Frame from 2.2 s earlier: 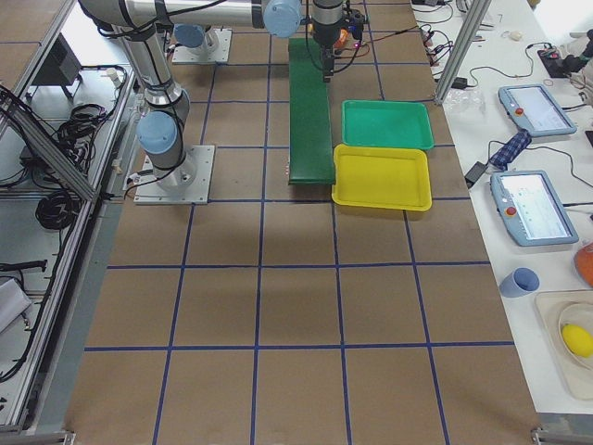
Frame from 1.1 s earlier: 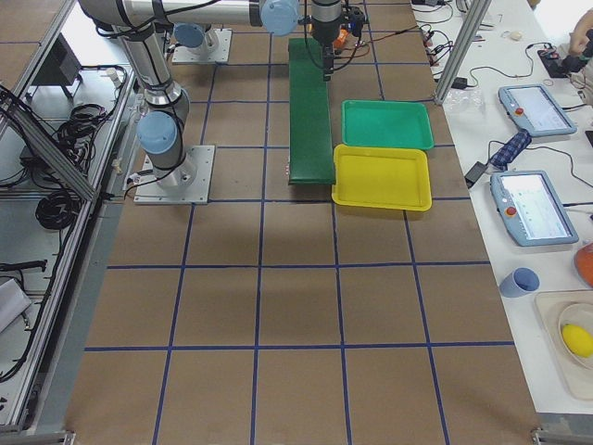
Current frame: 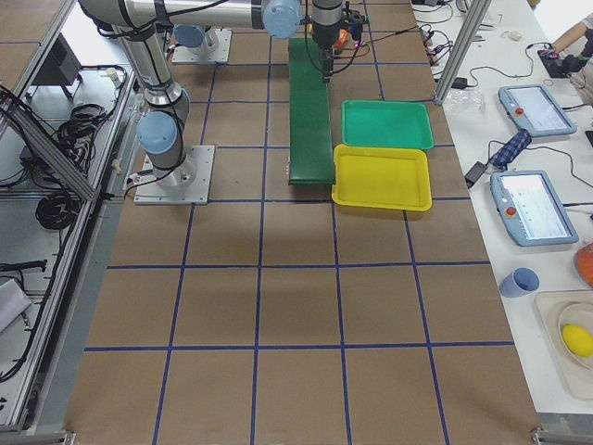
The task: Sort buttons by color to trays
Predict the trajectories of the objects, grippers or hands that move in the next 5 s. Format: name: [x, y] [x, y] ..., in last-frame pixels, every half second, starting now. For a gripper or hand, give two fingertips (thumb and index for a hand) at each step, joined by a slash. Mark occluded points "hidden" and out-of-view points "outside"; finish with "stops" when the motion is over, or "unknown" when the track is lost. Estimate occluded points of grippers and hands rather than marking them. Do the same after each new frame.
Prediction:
plain orange cylinder: [341, 36] [341, 36] [341, 36] [341, 36] [339, 31] [335, 24] [332, 16] [331, 13] hidden hidden hidden
robot's left gripper: outside outside outside outside outside outside outside/[332, 6] [334, 1]/[332, 10] [335, 3]/[333, 12] stops
robot's right gripper: [323, 62]/[326, 82] [321, 59]/[325, 78] [320, 58]/[324, 77] [319, 56]/[323, 75] [316, 57]/[320, 76] [315, 53]/[320, 72] [311, 49]/[316, 67] [312, 50]/[317, 68] [315, 49]/[320, 68] [317, 51]/[321, 70] [314, 55]/[319, 74]

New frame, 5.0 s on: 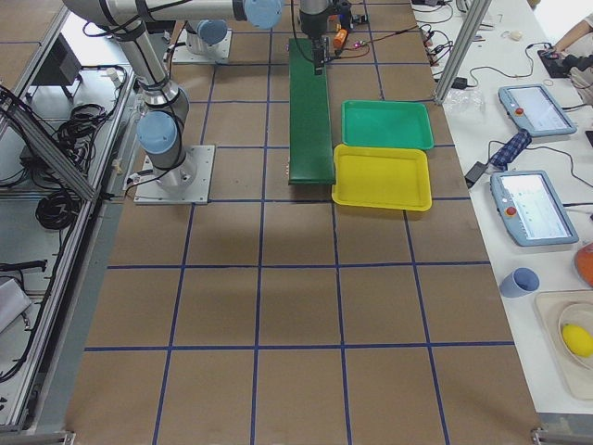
robot's left gripper: [333, 7]/[333, 16] [333, 9]/[332, 19] [332, 11]/[331, 19] outside/[334, 6] [329, 2]/[331, 10] [316, 19]/[318, 29] [312, 32]/[313, 42] [312, 36]/[313, 46] [309, 35]/[310, 46] [315, 20]/[316, 31] [334, 4]/[335, 14]

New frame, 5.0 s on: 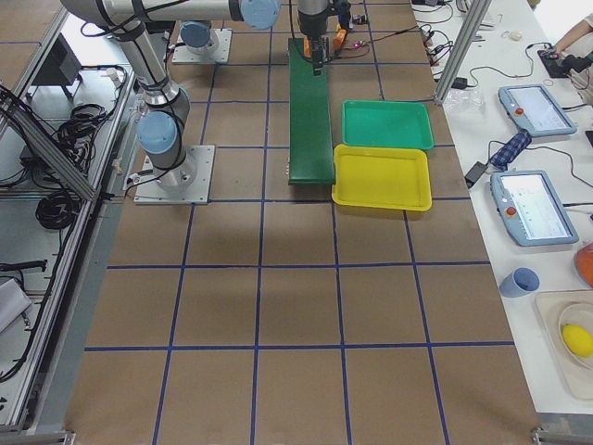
plain orange cylinder: [309, 47] [309, 50] [309, 53] [309, 55] [309, 59] [309, 62] [309, 65] [310, 69] [310, 72] [310, 75] [310, 78]
orange cylinder with white print: [339, 39] [339, 39] [339, 39] [339, 39] [339, 39] [339, 39] [339, 39] [341, 33] [344, 26] hidden hidden
robot's left gripper: [334, 4]/[335, 14] [349, 15]/[348, 25] [353, 27]/[351, 37] [347, 33]/[345, 43] [345, 34]/[342, 44] [344, 36]/[341, 46] [342, 38]/[339, 47] [340, 37]/[337, 47] [343, 33]/[340, 42] [338, 15]/[337, 24] [315, 19]/[315, 29]

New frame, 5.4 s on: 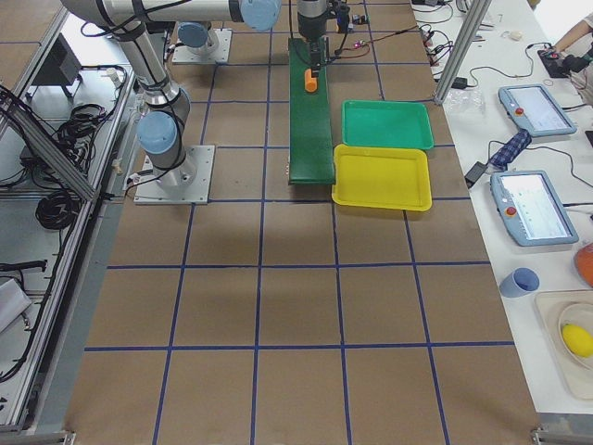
plain orange cylinder: [310, 81] [310, 85] [311, 88] [311, 92] [311, 95] [312, 99] [312, 103] [312, 107] [312, 111] [312, 114] [312, 118]
orange cylinder with white print: hidden hidden [308, 42] hidden hidden hidden hidden [310, 57] [310, 60] [310, 63] [310, 67]
robot's left gripper: [309, 32]/[310, 42] [309, 35]/[310, 45] [308, 33]/[309, 43] [311, 10]/[313, 19] outside outside outside [317, 9]/[319, 20] [318, 19]/[321, 30] [318, 28]/[320, 34] [320, 18]/[321, 22]
robot's right gripper: [312, 57]/[315, 76] [313, 55]/[316, 75] [315, 55]/[315, 74] [319, 60]/[311, 78] [321, 64]/[311, 80] [318, 63]/[311, 79] [315, 67]/[311, 83] [315, 68]/[311, 84] [313, 68]/[309, 84] [310, 67]/[306, 84] [307, 67]/[303, 84]

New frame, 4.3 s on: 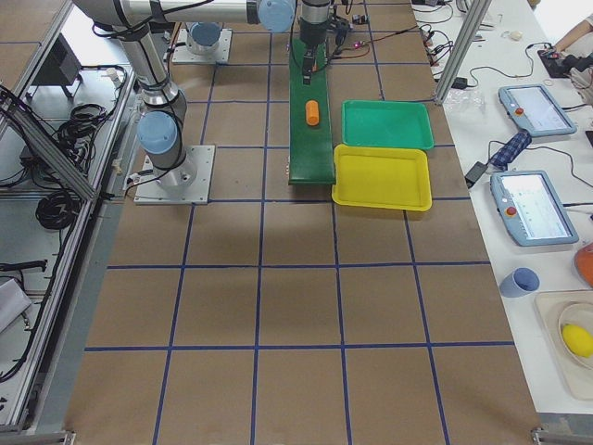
plain orange cylinder: [312, 113] [312, 117] [312, 120] [312, 124] [312, 127] [313, 131] [313, 135] [313, 139] [313, 143] [314, 147] [314, 151]
orange cylinder with white print: [310, 62] [310, 65] [310, 68] [310, 71] [310, 75] [310, 77] [311, 80] [311, 84] [311, 87] [311, 90] [311, 93]
robot's left gripper: [318, 24]/[320, 33] [319, 26]/[320, 29] [320, 11]/[321, 14] [315, 25]/[315, 29] [312, 35]/[312, 38] [310, 37]/[310, 40] [315, 23]/[316, 33] [335, 5]/[337, 15] [346, 13]/[348, 24] [348, 23]/[350, 33] [350, 21]/[351, 32]

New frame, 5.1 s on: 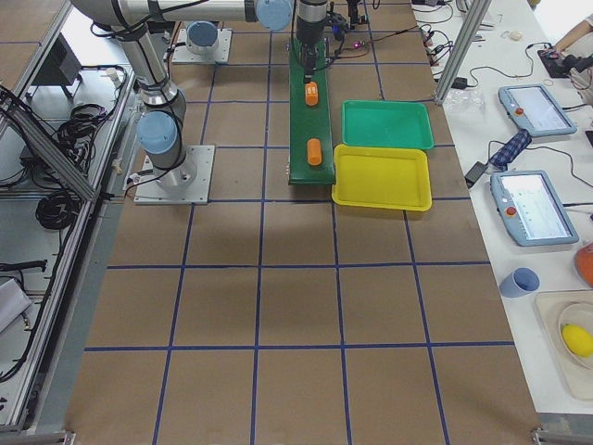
plain orange cylinder: [314, 152] [314, 156] [315, 161] [315, 165] [315, 169] [315, 178] [315, 194] stops
orange cylinder with white print: [311, 94] [312, 97] [312, 101] [312, 105] [312, 108] [312, 111] [312, 115] [313, 119] [313, 122] [313, 126] [313, 131]
yellow push button with black body: hidden hidden hidden [309, 64] [309, 67] [310, 69] [310, 72] [310, 75] [310, 78] [310, 81] [310, 85]
human hand: [553, 53]/[548, 54] outside outside outside outside [568, 53]/[563, 54] [559, 55]/[553, 56] stops
robot's left gripper: [349, 21]/[351, 32] [346, 24]/[348, 35] [344, 27]/[346, 36] [345, 29]/[346, 34] [345, 28]/[346, 32] [346, 23]/[347, 27] [334, 16]/[334, 20] [317, 27]/[317, 31] [316, 36]/[316, 40] [315, 37]/[315, 42] [321, 24]/[320, 34]

